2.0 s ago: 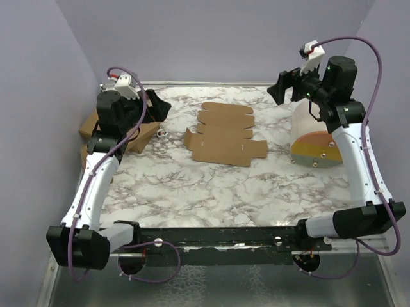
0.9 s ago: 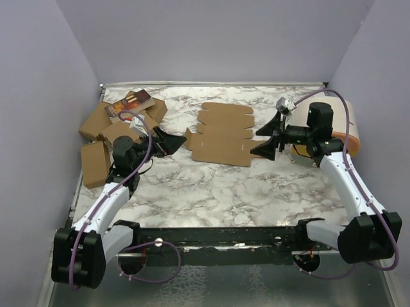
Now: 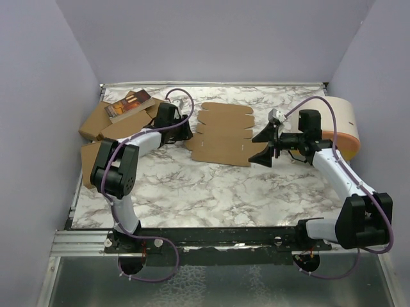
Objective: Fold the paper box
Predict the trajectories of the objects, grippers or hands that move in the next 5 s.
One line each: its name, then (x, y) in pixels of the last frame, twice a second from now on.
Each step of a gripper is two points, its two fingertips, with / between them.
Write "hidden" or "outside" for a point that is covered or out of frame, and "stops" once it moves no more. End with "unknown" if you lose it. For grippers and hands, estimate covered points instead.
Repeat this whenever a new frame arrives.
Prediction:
flat brown cardboard box blank: (225, 136) (226, 140) (226, 148) (229, 144) (224, 133) (220, 124) (222, 121) (233, 125) (240, 130) stops
robot's left gripper: (185, 135)/(192, 135) (191, 139)/(191, 139) (186, 146)/(186, 146) (186, 147)/(186, 147) (179, 146)/(179, 146) (177, 145)/(177, 145) (177, 144)/(177, 144) (183, 145)/(183, 145) (188, 147)/(188, 147) stops
robot's right gripper: (249, 159)/(252, 140) (249, 160)/(252, 142) (248, 160)/(252, 143) (248, 160)/(251, 144) (247, 159)/(251, 143) (247, 158)/(251, 143) (248, 133)/(254, 116) (264, 118)/(272, 101) (264, 124)/(268, 107) (265, 129)/(266, 117) (266, 128)/(266, 125)

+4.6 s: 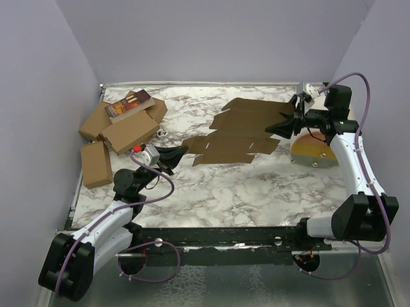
flat brown cardboard box blank: (242, 131) (241, 130) (240, 128) (239, 129) (238, 130) (237, 132) (236, 134) (235, 136) (233, 137) stops
robot's left gripper: (188, 146)/(188, 146) (188, 146)/(188, 146) (183, 140)/(189, 146) (182, 116)/(193, 127) (203, 110)/(209, 122) (217, 116)/(217, 117) (217, 119)/(217, 119) (214, 122)/(214, 122) stops
robot's right gripper: (265, 128)/(266, 118) (266, 128)/(266, 125) (266, 127)/(266, 126) (265, 130)/(265, 129) (264, 131)/(265, 130) (264, 132)/(264, 131) (264, 135)/(264, 128) (265, 137)/(265, 130) (262, 139)/(262, 133) stops

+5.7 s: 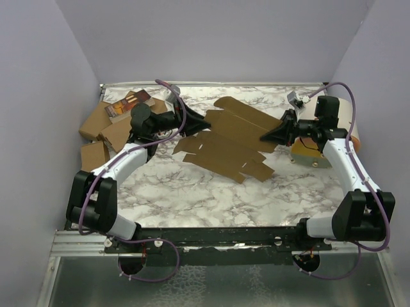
robot's left gripper: (208, 120)/(210, 123) (166, 123)/(179, 129) (163, 141)/(175, 143) (171, 149)/(180, 149) (184, 160)/(193, 161) (183, 160)/(193, 161) (187, 163)/(196, 164) (188, 167)/(197, 166) (192, 169)/(200, 167) (196, 166)/(204, 164) (199, 164)/(206, 163)

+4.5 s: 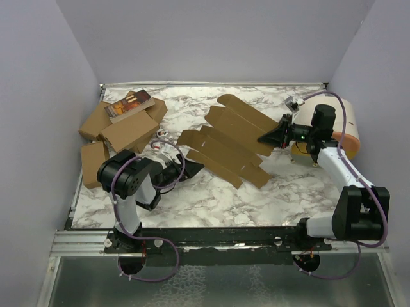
flat brown cardboard box blank: (231, 141) (231, 139) (234, 129) (237, 118) stops
robot's left gripper: (196, 166)/(203, 164) (199, 164)/(206, 163) (201, 160)/(208, 160) (184, 152)/(191, 154) (173, 136)/(176, 135) (188, 134)/(190, 137) (186, 135)/(189, 140) (186, 136)/(188, 142) (188, 139)/(191, 147) (186, 137)/(188, 147) (192, 141)/(194, 151)
robot's right gripper: (258, 138)/(258, 138) (258, 137)/(258, 137) (259, 138)/(259, 137) (265, 121)/(265, 120) (270, 115)/(270, 114) (272, 115)/(272, 114) (272, 115)/(272, 113) (273, 113)/(273, 112) (273, 111)/(273, 110) stops

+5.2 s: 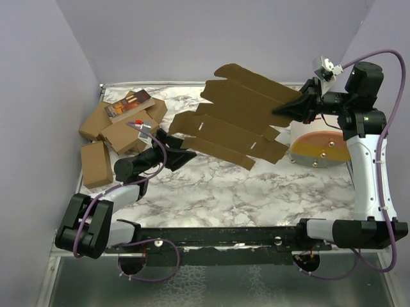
robot's left gripper: (195, 143)/(196, 152) (196, 143)/(197, 151) (174, 137)/(178, 143) (162, 130)/(168, 133) (169, 130)/(171, 130) (175, 130)/(177, 131) (180, 131)/(181, 133) (191, 136)/(193, 140) (190, 137)/(191, 141) (190, 137)/(191, 143) (193, 140)/(194, 146)

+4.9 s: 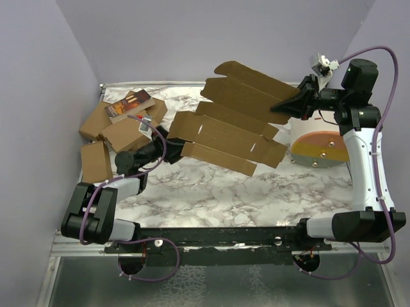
flat brown cardboard box blank: (238, 118) (238, 117) (238, 116) (239, 117) (240, 118) (239, 113) (241, 107) (240, 109) stops
robot's left gripper: (193, 140)/(194, 146) (189, 138)/(191, 144) (191, 138)/(192, 145) (194, 140)/(194, 147) (196, 141)/(196, 147) (197, 142)/(197, 145) (174, 135)/(175, 136) (182, 131)/(182, 130) (187, 131)/(188, 131) (193, 136)/(194, 136) (197, 135)/(198, 137)

